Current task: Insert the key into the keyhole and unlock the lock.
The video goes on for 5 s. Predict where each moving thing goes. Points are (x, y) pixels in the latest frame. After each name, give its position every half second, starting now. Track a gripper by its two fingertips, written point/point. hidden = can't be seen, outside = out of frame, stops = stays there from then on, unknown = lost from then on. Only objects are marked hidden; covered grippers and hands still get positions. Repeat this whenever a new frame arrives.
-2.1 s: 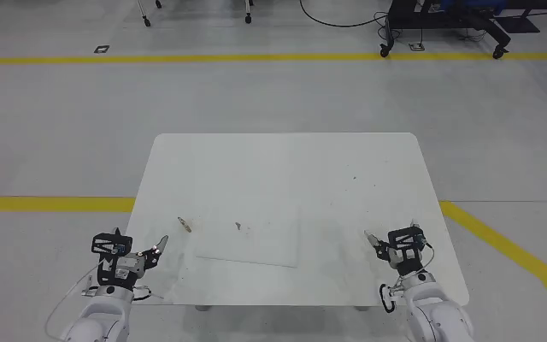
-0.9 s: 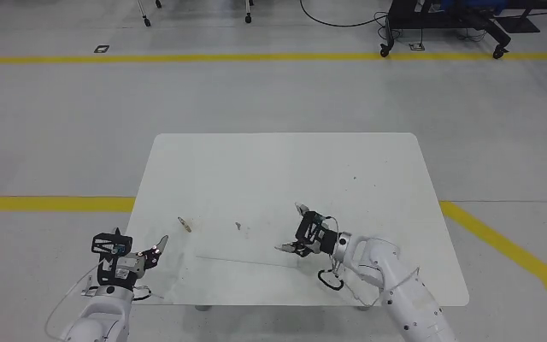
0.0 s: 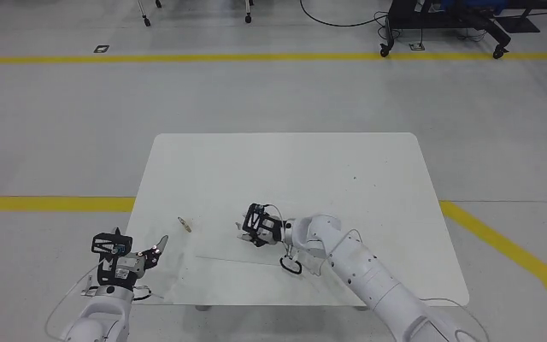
small silver key: (238, 226) hidden hidden hidden (295, 209) (299, 202) (299, 186) (281, 189) (257, 193) (248, 203) (243, 211)
robot's left gripper: (115, 231)/(170, 239) (115, 231)/(170, 239) (115, 231)/(170, 239) (115, 231)/(170, 239) (115, 231)/(170, 239) (124, 230)/(173, 237) (161, 229)/(169, 231) (208, 245)/(182, 235) (227, 227)/(226, 233) (236, 224)/(238, 226) (232, 219)/(234, 222)
robot's right gripper: (238, 240)/(247, 216) (231, 234)/(238, 215) (232, 221)/(233, 221) (252, 206)/(252, 206) (294, 209)/(295, 209) (302, 209)/(302, 209) (301, 182)/(302, 181) (285, 181)/(286, 180) (259, 184)/(259, 184) (246, 198)/(246, 198) (245, 202)/(245, 201)

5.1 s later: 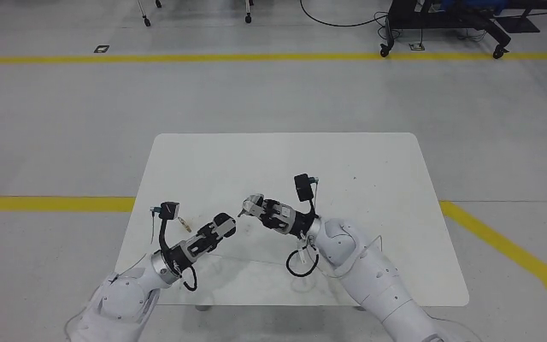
small silver key: (242, 213) (236, 215) (234, 217) (233, 219) (232, 219) (228, 231) (226, 233) (236, 249) (237, 250) (238, 251) (242, 242)
robot's left gripper: (232, 219)/(234, 221) (235, 219)/(235, 220) (231, 218)/(234, 221) (232, 219)/(233, 220) (232, 222)/(232, 222) (221, 234)/(221, 234) (222, 236)/(222, 236) (233, 252)/(233, 252) (234, 252)/(235, 252) (235, 252)/(235, 252) (231, 249)/(236, 251)
robot's right gripper: (244, 203)/(244, 203) (235, 207)/(235, 206) (233, 212)/(233, 212) (234, 210)/(234, 209) (235, 216)/(238, 202) (245, 220)/(249, 195) (244, 234)/(247, 211) (241, 233)/(244, 229) (237, 247)/(240, 243) (238, 250)/(238, 250) (239, 248)/(239, 248)

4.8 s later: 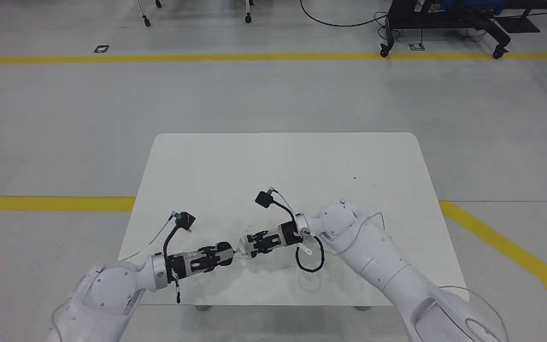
small silver key: (238, 251) (247, 230) (269, 208) (292, 190) stops
brass padlock: (185, 224) (185, 224) (185, 224) (185, 224) (185, 224) (185, 224) (185, 224) (183, 225) (183, 222) (206, 214) (215, 197)
robot's left gripper: (234, 251)/(235, 251) (214, 240)/(225, 245) (158, 218)/(174, 219) (140, 211)/(164, 205) (150, 233)/(190, 225) (160, 223)/(192, 215) (173, 221)/(190, 218) (180, 221)/(181, 221) (180, 217)/(181, 217) (203, 209)/(203, 209) (213, 187)/(213, 187)
robot's right gripper: (238, 251)/(238, 251) (243, 237)/(243, 237) (281, 197)/(281, 197) (296, 191)/(295, 191) stops

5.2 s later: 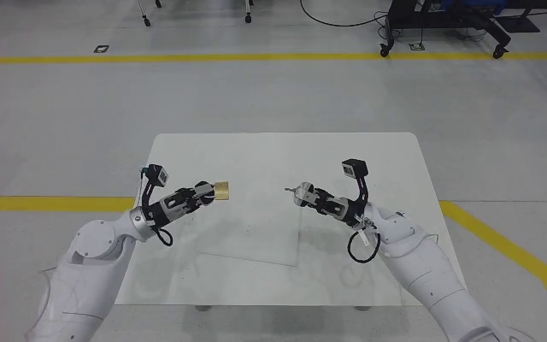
small silver key: (292, 190) (276, 186) (262, 196) (251, 207) (251, 208) (253, 206) (268, 202) (274, 189) (268, 185) (265, 200) (270, 207)
brass padlock: (218, 191) (231, 203) (240, 198) (246, 193) (250, 193) (249, 191) (241, 188) (247, 199) (257, 212) (256, 216) (247, 217)
robot's left gripper: (213, 187)/(213, 187) (226, 201)/(226, 201) (236, 199)/(236, 199) (242, 187)/(242, 187) (246, 192)/(246, 192) (247, 193)/(247, 193) (233, 185)/(233, 185) (246, 201)/(246, 201) (255, 211)/(255, 212) (255, 208)/(255, 208) (249, 206)/(249, 206)
robot's right gripper: (295, 191)/(295, 191) (276, 189)/(276, 189) (268, 189)/(268, 189) (252, 211)/(252, 211) (252, 209)/(252, 209) (254, 207)/(254, 207) (263, 213)/(263, 213) (287, 175)/(287, 175) (270, 184)/(269, 184) (269, 202)/(269, 202) (271, 207)/(271, 207)

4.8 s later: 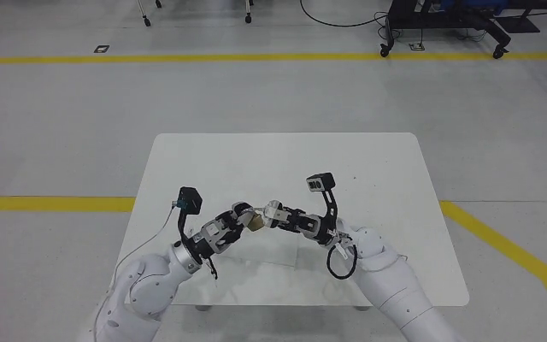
small silver key: (262, 210) (283, 202) (279, 202) (270, 217) (263, 223) (261, 206) (259, 205) (253, 201) (251, 198) stops
brass padlock: (253, 220) (238, 214) (239, 218) (234, 221) (233, 212) (235, 192) (233, 186) stops
robot's left gripper: (255, 209)/(255, 209) (243, 204)/(243, 204) (247, 210)/(247, 210) (241, 213)/(241, 213) (239, 208)/(239, 208) (236, 180)/(236, 179) stops
robot's right gripper: (265, 210)/(265, 210) (287, 204)/(287, 204) (284, 204)/(283, 204) (276, 219)/(276, 219) (268, 226)/(268, 226) (266, 207)/(266, 206) (260, 207)/(261, 207) (254, 203)/(254, 202) (254, 200)/(254, 200) stops

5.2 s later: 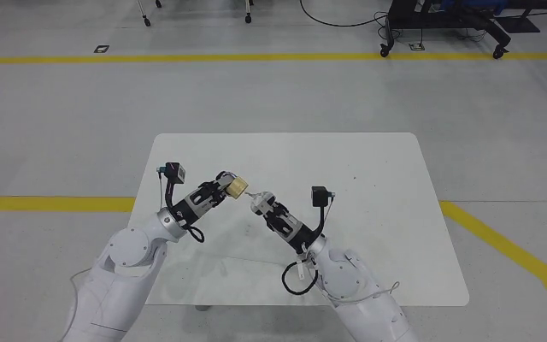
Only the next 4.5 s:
small silver key: (251, 195) (253, 192) (254, 189) (254, 188) (253, 187) (253, 186) (256, 188) (260, 192) (265, 197) (261, 206)
brass padlock: (234, 186) (237, 182) (240, 176) (239, 174) (239, 175) (239, 176) (238, 179) (237, 183) (236, 187) (238, 198)
robot's left gripper: (235, 176)/(235, 176) (237, 177)/(237, 177) (243, 166)/(242, 166) (240, 166)/(240, 166) (237, 165)/(237, 165) (239, 167)/(238, 167) (238, 169)/(238, 169) (232, 171)/(232, 171) (234, 178)/(234, 178) (235, 192)/(235, 192)
robot's right gripper: (254, 197)/(255, 197) (256, 196)/(256, 196) (257, 192)/(257, 192) (255, 191)/(255, 191) (256, 189)/(256, 189) (255, 188)/(255, 188) (254, 189)/(254, 189) (256, 193)/(257, 192) (263, 196)/(263, 196) (258, 211)/(258, 211)

